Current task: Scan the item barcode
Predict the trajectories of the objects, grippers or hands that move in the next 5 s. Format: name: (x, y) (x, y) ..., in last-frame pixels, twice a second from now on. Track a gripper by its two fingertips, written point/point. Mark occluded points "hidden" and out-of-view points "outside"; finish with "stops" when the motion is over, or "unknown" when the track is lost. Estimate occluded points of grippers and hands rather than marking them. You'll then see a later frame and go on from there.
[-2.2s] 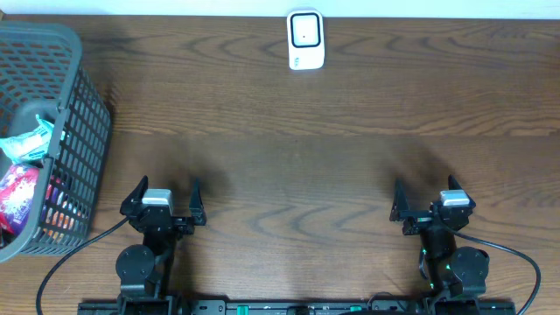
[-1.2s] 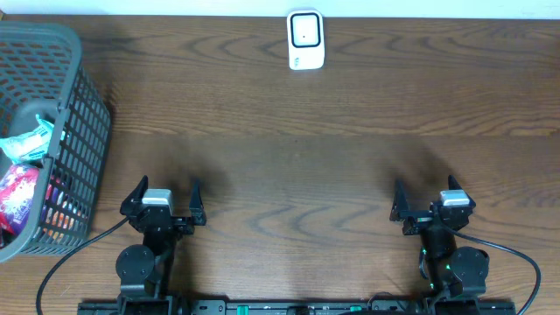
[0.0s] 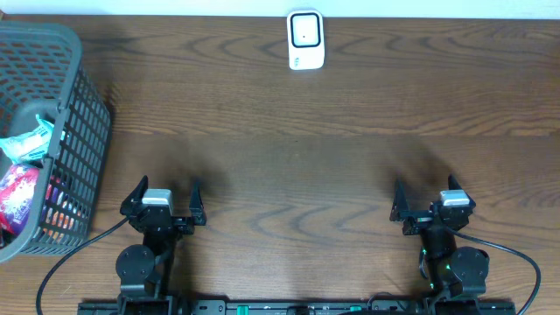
left gripper: (145, 176)/(197, 179) (145, 176)/(197, 179) (145, 176)/(197, 179) (145, 176)/(197, 179) (145, 176)/(197, 179) (150, 176)/(200, 180) (182, 175)/(222, 203) (176, 165)/(214, 203) (152, 117)/(200, 140) (61, 72)/(101, 76) outside

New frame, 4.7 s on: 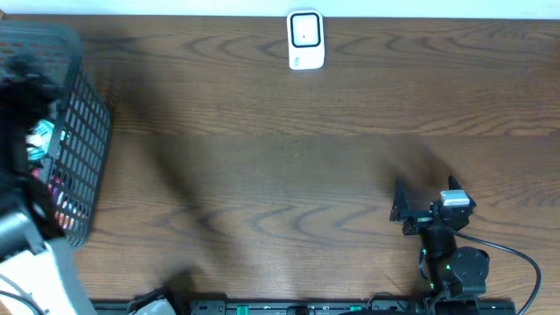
purple and red packet: (21, 198) (21, 198) (21, 198) (21, 198) (21, 198) (21, 198) hidden hidden (218, 62) (291, 116) (301, 125)
left gripper: (4, 61)/(35, 58) outside outside outside (9, 175)/(42, 179) (21, 182)/(35, 184) outside outside (215, 61)/(227, 69) (280, 101)/(305, 105) (179, 32)/(201, 51)

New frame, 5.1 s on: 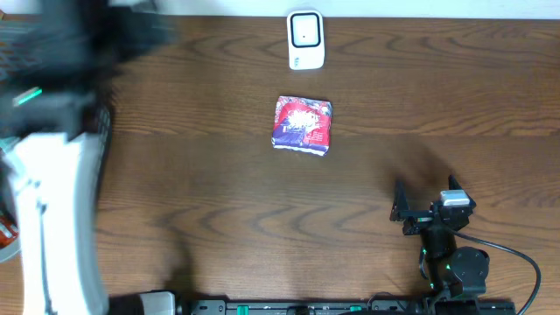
red snack bar: (5, 227) hidden hidden (28, 194) (26, 206) (21, 207) hidden (10, 136) (86, 49) (238, 81) (276, 127)
teal wipes packet: (29, 144) (29, 144) (35, 143) (42, 143) stops
small orange and white pack: hidden (63, 222) (69, 223) (75, 223) (77, 221) (80, 220) (80, 220) (80, 220) (80, 220) hidden (80, 220)
left gripper: (153, 13)/(173, 37) (0, 118)/(22, 136) (8, 137)/(34, 150) (16, 156)/(46, 164) (19, 179)/(46, 184) (19, 194)/(33, 198) (19, 191)/(30, 194) (0, 133)/(9, 127) (79, 54)/(89, 49) (231, 77)/(244, 73) (269, 116)/(286, 117)

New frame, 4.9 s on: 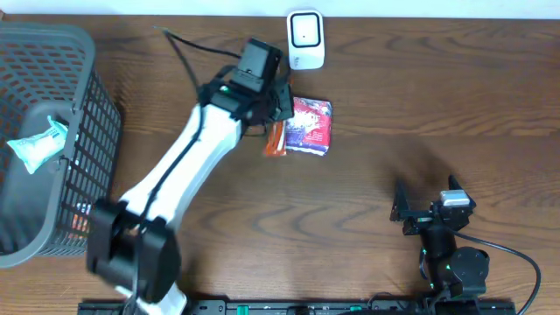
red snack bar: (279, 118) (264, 161) (257, 162) stops
teal wipes packet: (40, 145) (40, 145) hidden hidden (21, 151) (21, 151) (22, 151) (28, 152) (36, 156) stops
small orange and white pack: (80, 220) (80, 220) hidden (48, 224) (47, 222) (46, 221) (48, 222) (61, 224) (74, 230) stops
gray plastic basket: (51, 142) (51, 142) (51, 142) (40, 142) (28, 141) (24, 140) (25, 141) (31, 144) (40, 152) stops
left gripper: (273, 112)/(287, 114) (252, 129)/(282, 131) (174, 93)/(197, 119) (89, 87)/(116, 115) (34, 84)/(68, 106) (16, 94)/(49, 113) (9, 116)/(41, 131) (12, 125)/(42, 137) (19, 121)/(52, 137) (4, 94)/(33, 108) (4, 98)/(33, 103)

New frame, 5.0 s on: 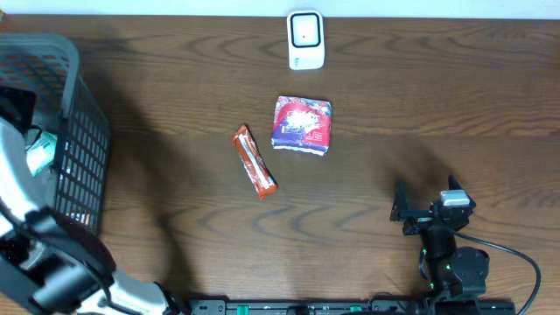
red snack bar: (255, 162) (255, 162) (255, 162) (255, 162) (255, 162) (255, 162) (255, 162) (244, 171) (238, 176) stops
teal wipes packet: (36, 156) (36, 156) hidden hidden (4, 109) (127, 79) (238, 105) (263, 140) (262, 154) stops
left gripper: (4, 98)/(33, 103) (19, 131)/(51, 136) (27, 138)/(46, 142) (32, 142)/(44, 144) (6, 109)/(17, 113) (126, 78)/(138, 87) (235, 103)/(247, 109) (251, 117)/(273, 121) (160, 86)/(185, 109) (42, 86)/(71, 108) (3, 116)/(35, 127)

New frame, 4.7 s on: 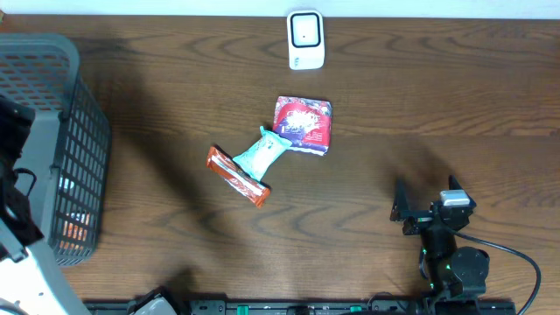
small orange and white pack: (74, 230) (74, 230) (74, 230) (74, 230) (74, 230) (74, 230) (72, 231) (69, 232) (40, 212) hidden (168, 90)
left gripper: (2, 101)/(33, 114) (4, 127)/(36, 136) (7, 152)/(38, 158) (12, 180)/(43, 182) (24, 202)/(55, 206) (30, 210)/(64, 213) (41, 218)/(71, 220) (51, 224)/(73, 226) (26, 203)/(47, 205) outside (155, 76)/(169, 97)

